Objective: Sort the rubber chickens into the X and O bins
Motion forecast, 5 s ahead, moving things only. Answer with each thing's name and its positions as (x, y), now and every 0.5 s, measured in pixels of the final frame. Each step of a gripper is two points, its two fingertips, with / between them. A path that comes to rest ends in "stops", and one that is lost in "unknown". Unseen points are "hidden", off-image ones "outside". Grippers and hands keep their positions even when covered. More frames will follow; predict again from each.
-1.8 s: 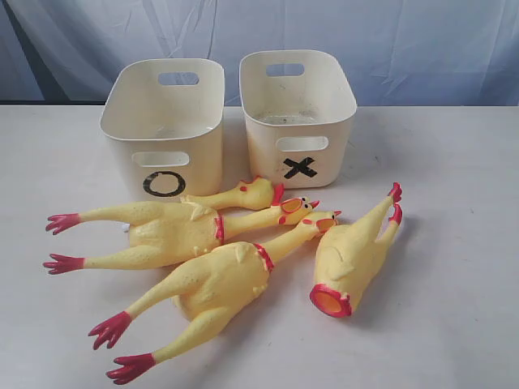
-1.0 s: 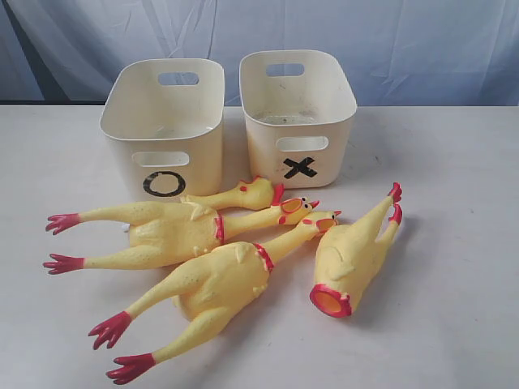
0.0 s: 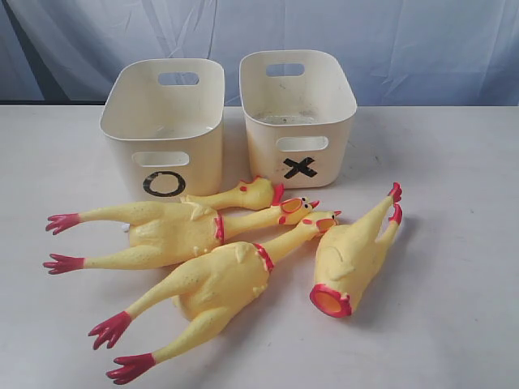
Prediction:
headless rubber chicken: (354, 257) (354, 257) (354, 257) (354, 257) (354, 257) (354, 257) (350, 258) (347, 259) (337, 215) (326, 148) (315, 80)
robot's right gripper: outside outside outside (436, 154)/(441, 154) (372, 168)/(409, 190) (361, 210)/(394, 236) (351, 206)/(381, 232) (346, 213)/(361, 226) (343, 192)/(358, 203) (345, 85)/(360, 95) (313, 23)/(331, 25)

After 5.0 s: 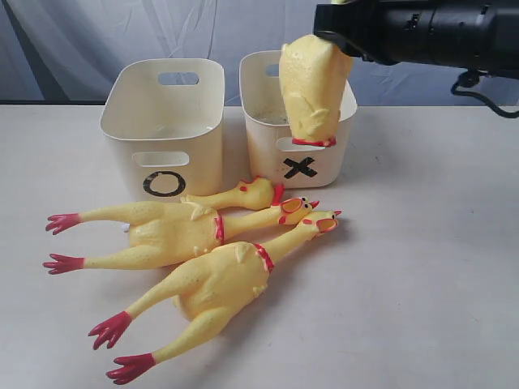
headless rubber chicken: (315, 80) (310, 64) (305, 49) (301, 69) (297, 99) (294, 123) stops
robot's right gripper: (313, 23)/(331, 25) (301, 13)/(318, 11) outside (294, 18)/(310, 16) (283, 49)/(306, 46) (266, 27)/(304, 26) (241, 49)/(275, 35) (293, 106)/(293, 106) (325, 69)/(325, 69) (385, 61)/(385, 61) (449, 190)/(449, 190)

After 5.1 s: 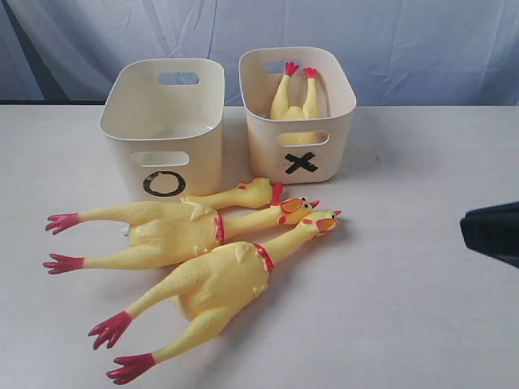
robot's left gripper: outside (4, 168)/(6, 169) (82, 164)/(105, 181) (185, 208)/(202, 244) (196, 254)/(210, 294) (180, 269)/(196, 307) (185, 248)/(201, 285) (189, 264)/(207, 299) (190, 272)/(201, 293) (192, 279)/(201, 295) (188, 272)/(196, 289)
robot's right gripper: (459, 225)/(459, 225) (471, 266)/(471, 266) (476, 263)/(476, 263) (477, 253)/(477, 253) (477, 253)/(477, 253) (475, 256)/(475, 256) (474, 259)/(474, 259) stops

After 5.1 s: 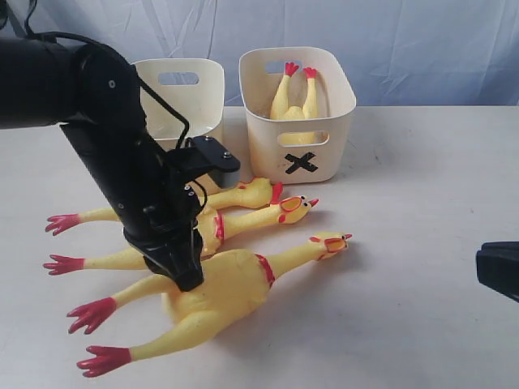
whole yellow rubber chicken: (213, 293) (219, 276) (214, 290) (218, 303) (222, 316) (228, 318) (236, 312) (245, 307) (255, 286) (255, 237) (227, 153)
robot's left gripper: (188, 269)/(197, 286) (199, 247)/(208, 262) (193, 262)/(201, 277) (188, 299)/(194, 312) (199, 302)/(214, 330) (205, 322)/(217, 340) (216, 312)/(226, 330) (230, 282)/(240, 299) (242, 266)/(254, 281) (242, 213)/(255, 227) (213, 139)/(227, 149)

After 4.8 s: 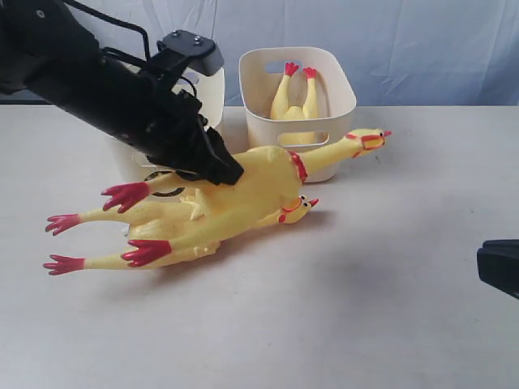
whole yellow rubber chicken: (240, 191) (207, 96) (173, 28) (159, 24) (165, 31) (170, 39) (171, 62) (176, 81) (180, 101) (181, 107) (182, 108)
robot's left gripper: (227, 167)/(241, 178) (186, 73)/(203, 81) (150, 5)/(171, 10) (131, 12)/(153, 15) (144, 18)/(164, 22) (153, 27)/(172, 32) (154, 57)/(171, 62) (159, 77)/(176, 82) (157, 79)/(182, 87) (153, 62)/(181, 71) (143, 32)/(171, 46)

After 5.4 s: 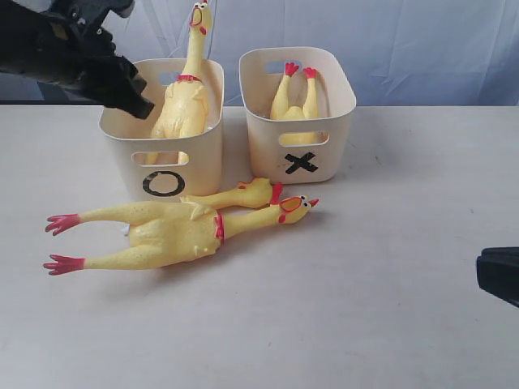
whole yellow rubber chicken: (174, 233) (174, 233) (174, 233) (174, 233) (174, 233) (175, 237) (175, 241) (180, 245) (203, 233) (207, 181) (197, 130)
robot's left gripper: (120, 72)/(144, 90) (140, 138)/(152, 168) (150, 185)/(155, 229) (137, 189)/(140, 232) (144, 197)/(149, 238) (146, 216)/(150, 246) (145, 223)/(146, 240) (148, 225)/(149, 242) (169, 216)/(171, 232) (175, 174)/(180, 190) (155, 104)/(166, 115)
robot's right gripper: (474, 266)/(474, 266) (473, 274)/(473, 274) (473, 277)/(473, 277) stops

